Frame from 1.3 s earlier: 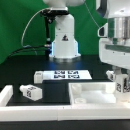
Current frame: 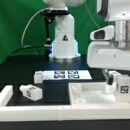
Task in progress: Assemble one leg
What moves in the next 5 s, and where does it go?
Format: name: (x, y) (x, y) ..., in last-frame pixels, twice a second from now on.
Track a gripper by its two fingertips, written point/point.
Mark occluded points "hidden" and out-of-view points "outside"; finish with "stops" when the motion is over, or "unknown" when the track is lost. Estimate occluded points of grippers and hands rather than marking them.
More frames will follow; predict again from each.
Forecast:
gripper: (113, 85)/outside (116, 85)/outside (118, 84)/(129, 86) (121, 84)/(125, 87) (119, 83)/(129, 88) (113, 83)/outside (111, 85)/outside (117, 85)/(129, 86) (117, 84)/(124, 87) (123, 84)/(125, 87) (123, 84)/(124, 87)

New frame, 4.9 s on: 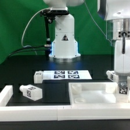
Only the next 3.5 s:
white tagged table leg: (123, 90) (123, 90) (123, 90) (123, 90) (123, 90) (121, 90) (119, 90) (119, 90)
gripper: (123, 84)/(123, 87) (118, 82)/outside (114, 83)/outside (111, 84)/outside (118, 84)/(129, 84) (119, 83)/(129, 85) (119, 83)/(123, 86) (123, 83)/(122, 86)

